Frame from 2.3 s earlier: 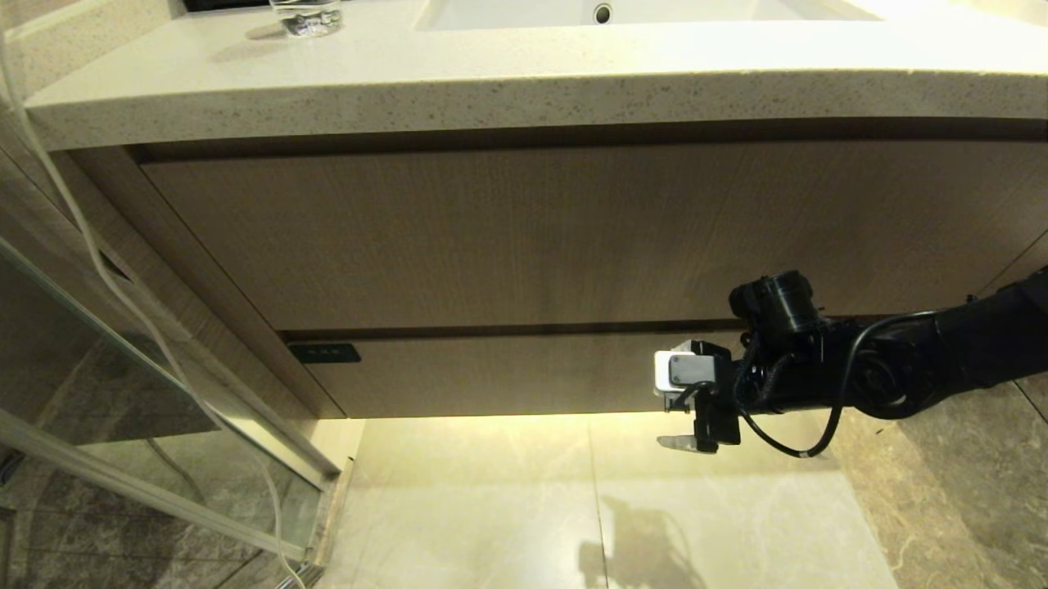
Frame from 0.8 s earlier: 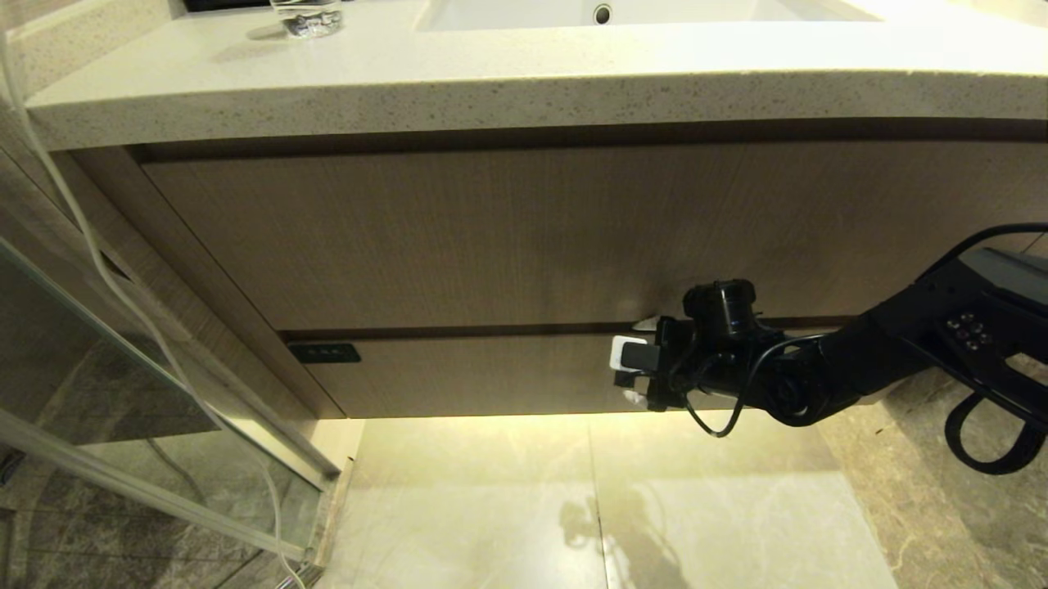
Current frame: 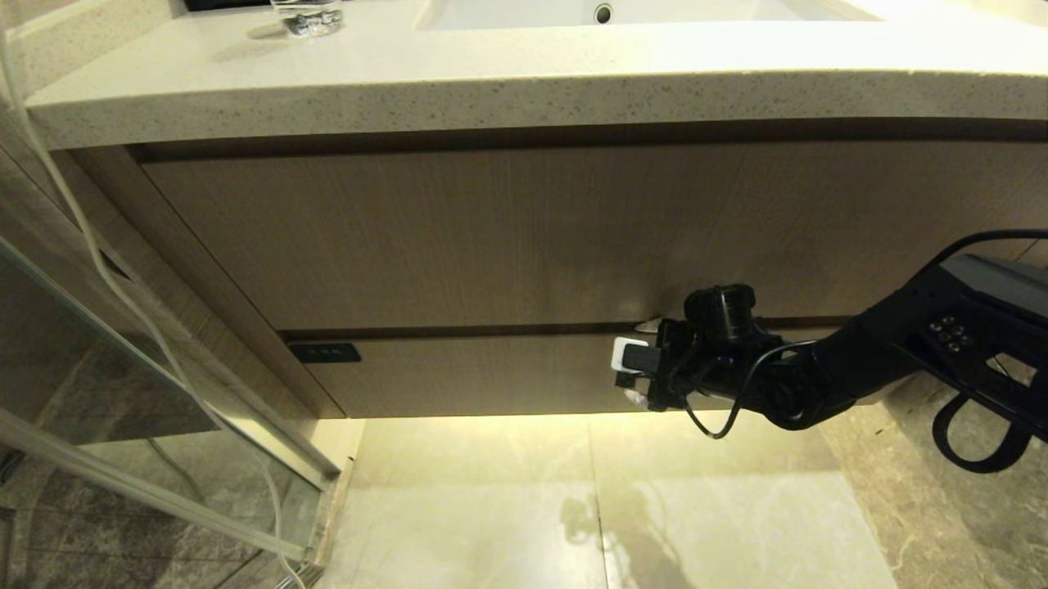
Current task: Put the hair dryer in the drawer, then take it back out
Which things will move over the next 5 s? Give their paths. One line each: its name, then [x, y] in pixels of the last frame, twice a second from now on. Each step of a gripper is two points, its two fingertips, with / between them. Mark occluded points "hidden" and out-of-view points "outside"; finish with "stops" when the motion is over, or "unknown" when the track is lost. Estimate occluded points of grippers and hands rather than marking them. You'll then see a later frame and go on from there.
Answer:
robot's right gripper: [627, 388]/[636, 323] [637, 415]/[641, 348] [646, 432]/[648, 362] [647, 412]/[652, 342] [636, 390]/[646, 319] [631, 391]/[641, 321] [626, 391]/[636, 322] [620, 386]/[631, 320] [614, 384]/[626, 319] [613, 394]/[623, 330] [624, 421]/[629, 356]

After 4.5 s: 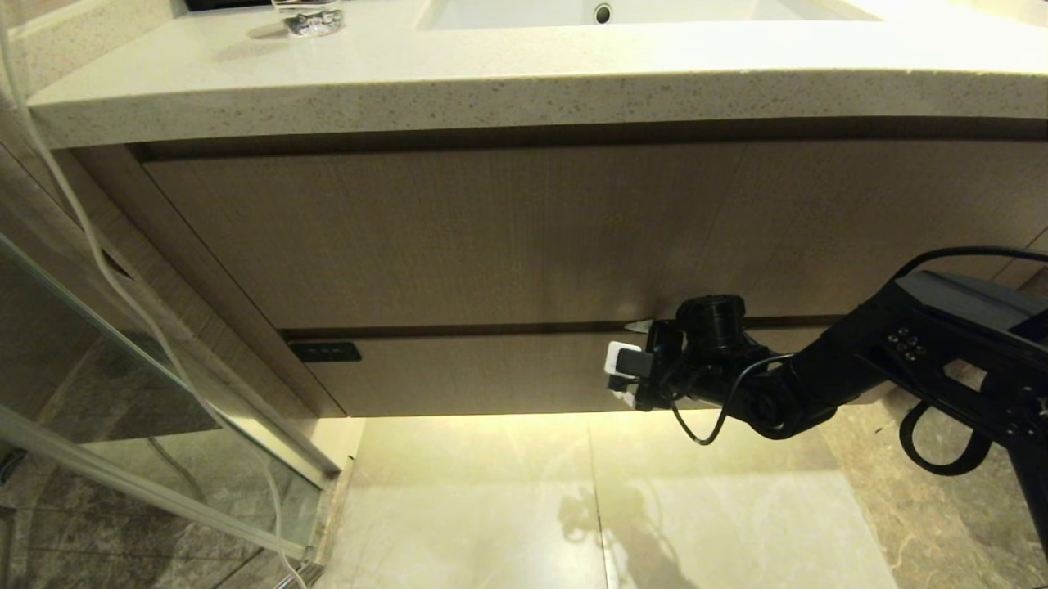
wooden drawer: [611, 371] [612, 377] [615, 402] [621, 433] [628, 466] [631, 480] stops
white hair dryer: hidden hidden hidden hidden [796, 411] [816, 446] [822, 458] stops
robot's right gripper: [613, 393]/[623, 329] [623, 420]/[629, 355] [642, 444]/[643, 376] [688, 473]/[679, 392] [843, 516]/[825, 393] [923, 542]/[938, 423] [946, 490]/[952, 469] [907, 434]/[909, 432] [901, 459]/[928, 436] [868, 479]/[909, 445] [829, 478]/[868, 441]

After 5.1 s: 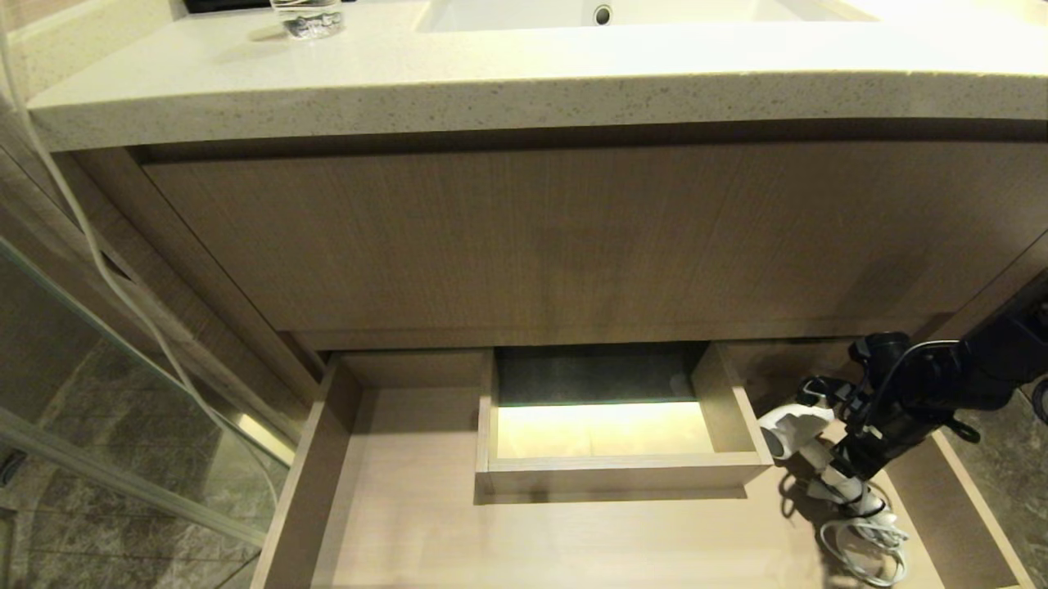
white hair dryer: [822, 458] [822, 458] [822, 458] [822, 458] [822, 458] [828, 454] [842, 445] [870, 434] [915, 422] [963, 411] hidden
robot's right gripper: [825, 480]/[864, 442] [814, 484]/[853, 445] [800, 495]/[836, 458] [795, 494]/[831, 457] [798, 487]/[824, 460] [807, 471]/[821, 456] [827, 457]/[840, 441] [848, 445]/[860, 428] [886, 432]/[899, 413] [959, 430]/[976, 407] outside

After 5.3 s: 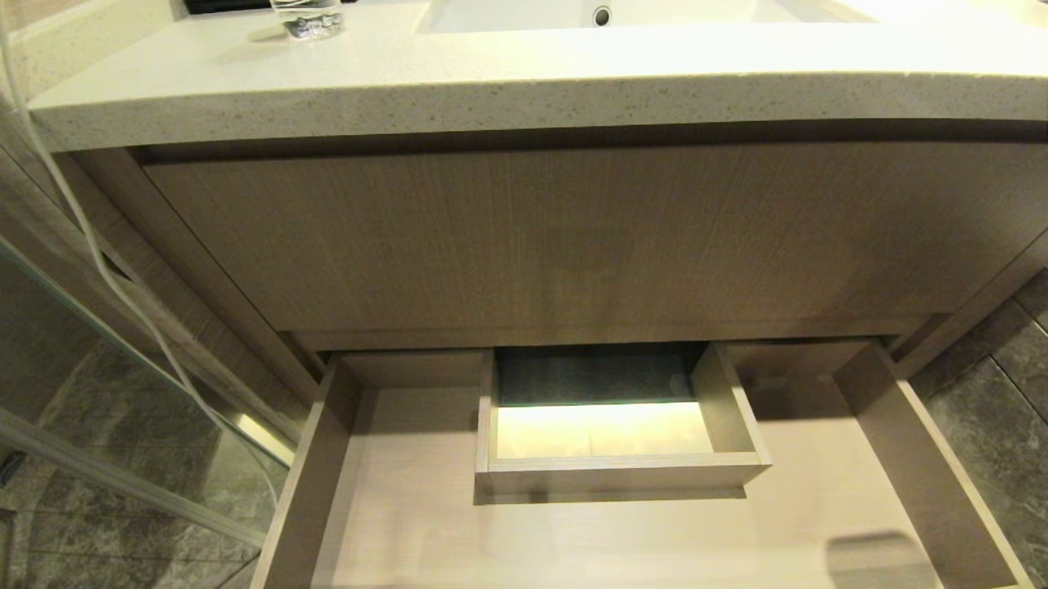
white hair dryer: hidden hidden hidden hidden hidden hidden [1002, 2] [981, 3] [965, 6] stops

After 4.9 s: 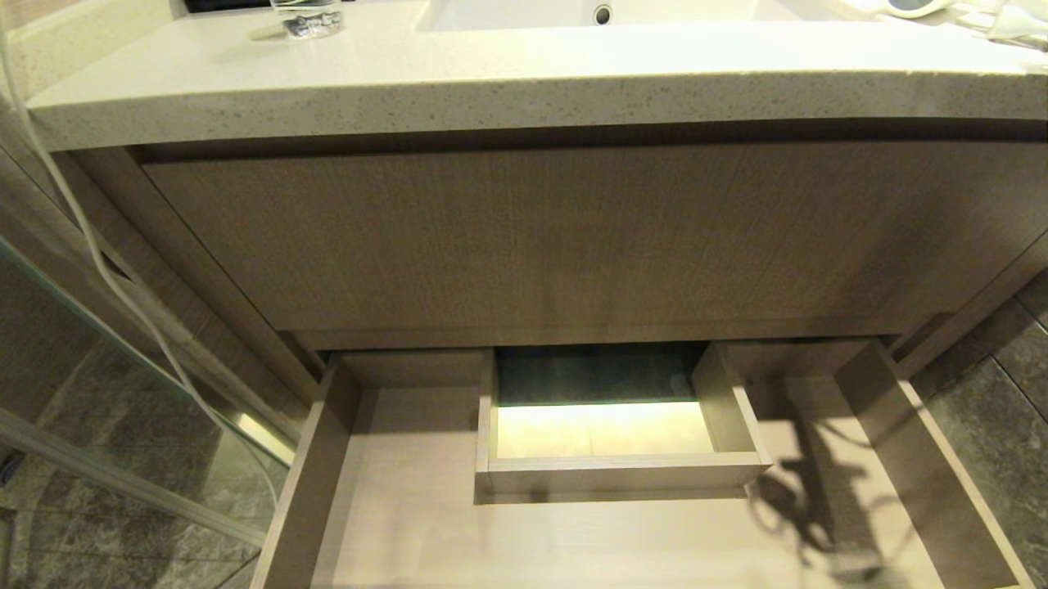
robot's right gripper: outside outside outside outside outside outside outside outside outside outside [1024, 557]/[1026, 556]

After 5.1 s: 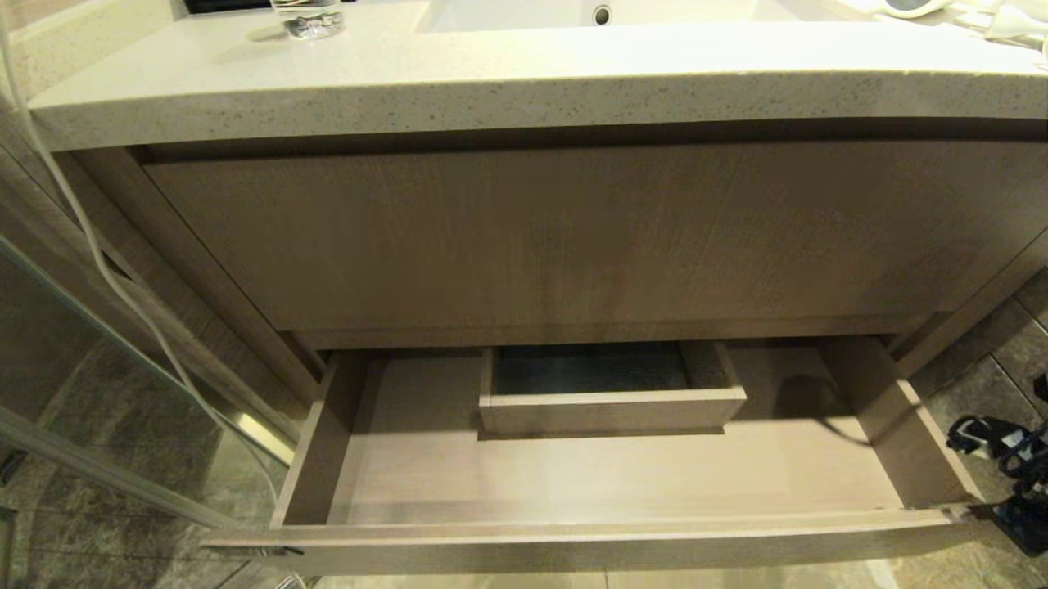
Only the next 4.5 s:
wooden drawer: [627, 461] [620, 420] [614, 390] [612, 379] stops
robot's right gripper: [1011, 529]/[1013, 528] [966, 408]/[968, 407] [957, 417]/[959, 415] [938, 430]/[940, 429] [971, 447]/[973, 445] outside outside outside stops

